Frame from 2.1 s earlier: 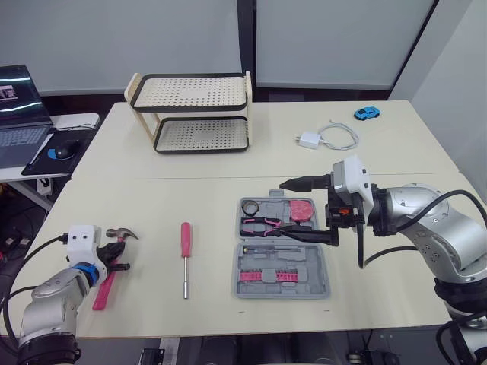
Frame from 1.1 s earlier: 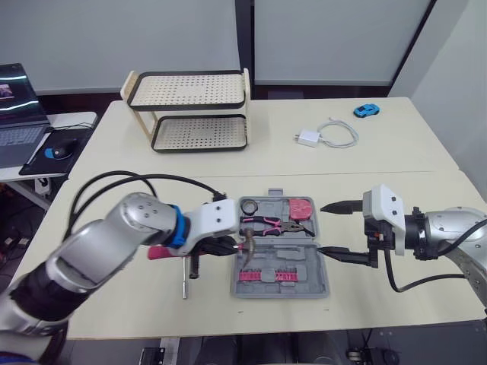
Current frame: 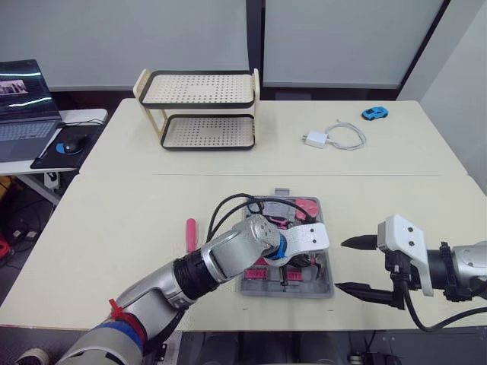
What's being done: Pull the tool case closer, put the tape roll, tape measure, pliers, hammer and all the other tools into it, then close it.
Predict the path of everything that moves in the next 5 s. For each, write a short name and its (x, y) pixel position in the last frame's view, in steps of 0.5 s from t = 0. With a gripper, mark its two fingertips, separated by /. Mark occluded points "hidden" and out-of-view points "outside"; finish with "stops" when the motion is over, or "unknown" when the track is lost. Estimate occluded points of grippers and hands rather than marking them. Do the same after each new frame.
left gripper: (309, 259)/(310, 264) (310, 258)/(311, 264) (308, 252)/(310, 264) (302, 236)/(307, 263) (298, 244)/(300, 261) (293, 257)/(294, 260) (292, 259)/(292, 262) (239, 223)/(244, 234) (144, 230)/(161, 248) (96, 239)/(124, 258) (107, 228)/(127, 252)
right gripper: (340, 244)/(334, 285) (345, 245)/(337, 285) (347, 244)/(339, 284) (345, 241)/(337, 281) (345, 242)/(337, 281) (346, 243)/(337, 282) (345, 246)/(337, 286) (368, 228)/(357, 264) (406, 225)/(390, 253) (406, 215)/(388, 241) (359, 208)/(346, 241)

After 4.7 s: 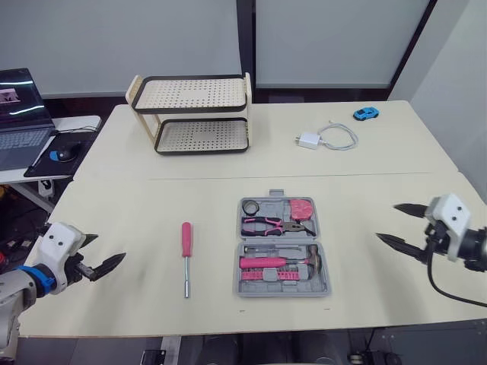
pink-handled screwdriver: (186, 255) (186, 255) (186, 255) (186, 255) (186, 255) (184, 254) (171, 264) (153, 266) (164, 250) (182, 246) (195, 252)
left gripper: (98, 236)/(126, 253) (113, 223)/(127, 251) (127, 210)/(128, 249) (185, 218)/(167, 234) (201, 235)/(181, 246) (194, 241)/(181, 247) (175, 254)/(166, 258) (155, 260)/(152, 267) (166, 245)/(171, 252) (184, 239)/(192, 244) (196, 244)/(204, 249)
right gripper: (393, 206)/(375, 233) (337, 209)/(327, 246) (281, 211)/(279, 259) (284, 213)/(279, 259) (288, 216)/(280, 261) (291, 215)/(283, 260) (294, 216)/(286, 259) (294, 216)/(288, 259) (290, 221)/(285, 264) (288, 224)/(283, 268) (288, 224)/(281, 269)

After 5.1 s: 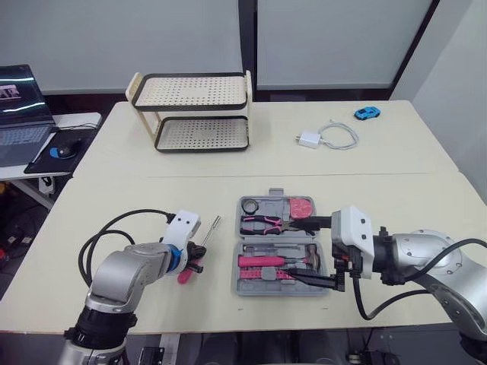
pink-handled screwdriver: (197, 253) (198, 252) (195, 254) (196, 253) (197, 253) (197, 252) (194, 249) (215, 256) (263, 272) (275, 281) (278, 285)
left gripper: (199, 246)/(206, 250) (187, 236)/(212, 246) (132, 268)/(164, 284) (153, 261)/(183, 276) (173, 254)/(201, 267) (187, 248)/(210, 259) (191, 245)/(205, 253) (214, 250)/(221, 260) (259, 266)/(264, 281) (274, 275)/(276, 287) (279, 280)/(281, 291)
right gripper: (288, 224)/(281, 269) (287, 224)/(281, 270) (279, 215)/(274, 259) (279, 214)/(273, 258) (279, 213)/(273, 257) (280, 214)/(273, 257) (282, 215)/(276, 258) (289, 220)/(284, 264) (303, 230)/(300, 277) (316, 245)/(313, 294) (314, 243)/(310, 290)

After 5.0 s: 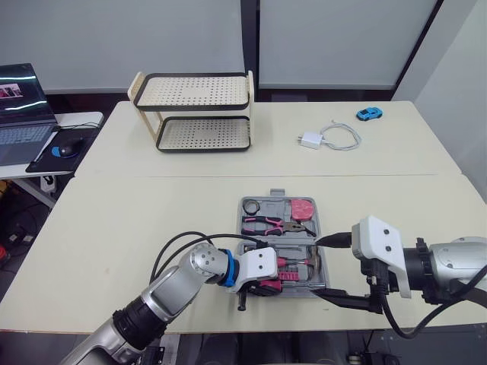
pink-handled hammer: (281, 262) (281, 262) (281, 262) (281, 262) (281, 262) (281, 262) (281, 264) (281, 274) (282, 285) (282, 288) (284, 289)
pink-handled screwdriver: (278, 285) (278, 286) (278, 287) (278, 287) (278, 287) (278, 287) (278, 289) (279, 302) (281, 313) (282, 317) (282, 319)
gray tool case: (281, 248) (281, 248) (281, 248) (281, 248) (281, 248) (281, 248) (281, 250) (281, 260) (282, 270) (283, 273) (285, 274)
black tape roll: (250, 207) (250, 207) (250, 207) (250, 207) (250, 207) (250, 207) (250, 209) (248, 217) (248, 225) (249, 227) (253, 227)
pink tape measure: (301, 209) (301, 209) (301, 209) (301, 209) (301, 209) (301, 209) (301, 210) (300, 217) (301, 224) (303, 227) (307, 230)
pink and black pliers: (270, 226) (270, 226) (270, 226) (270, 226) (270, 226) (270, 226) (270, 228) (270, 237) (270, 245) (271, 248) (273, 249)
left gripper: (279, 280)/(281, 291) (283, 259)/(282, 289) (278, 280)/(278, 284) (271, 275)/(271, 279) (232, 242)/(232, 245) (231, 240)/(231, 243) (241, 239)/(241, 242) (243, 251)/(243, 254) (244, 261)/(244, 264) stops
right gripper: (314, 243)/(310, 290) (314, 242)/(308, 290) (315, 244)/(309, 291) (321, 241)/(315, 283) (340, 232)/(336, 251) (326, 239)/(327, 242) (315, 238)/(316, 241) (317, 246)/(317, 249) (319, 255)/(320, 258) (320, 259)/(321, 262) (324, 262)/(324, 265)

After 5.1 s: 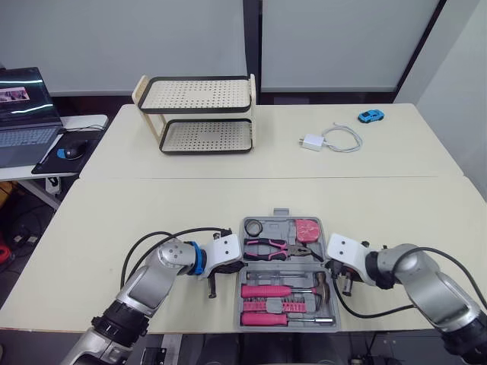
gray tool case: (285, 275) (283, 275) (282, 275) (282, 274) (279, 273) (277, 270) (277, 271) (279, 285) (281, 296) (283, 298) (285, 298)
black tape roll: (253, 227) (251, 227) (250, 227) (250, 228) (245, 227) (241, 223) (239, 227) hidden hidden hidden hidden
pink tape measure: (307, 230) (305, 229) (304, 229) (304, 229) (300, 227) (298, 222) (301, 224) hidden hidden hidden hidden
left gripper: (247, 263)/(247, 266) (239, 266)/(239, 269) (268, 303)/(268, 307) (277, 304)/(277, 308) (276, 305)/(276, 309) (276, 304)/(276, 308) (268, 304)/(268, 308) (214, 311)/(214, 315) (196, 310)/(196, 314) (220, 299)/(220, 303) (232, 288)/(232, 291)
right gripper: (325, 263)/(325, 266) (348, 236)/(342, 242) (324, 228)/(323, 230) (311, 227)/(310, 229) (294, 212)/(293, 214) (297, 199)/(296, 202) (304, 199)/(304, 202) (309, 227)/(308, 230) (317, 259)/(316, 262) (328, 284)/(327, 288) (339, 296)/(339, 300)

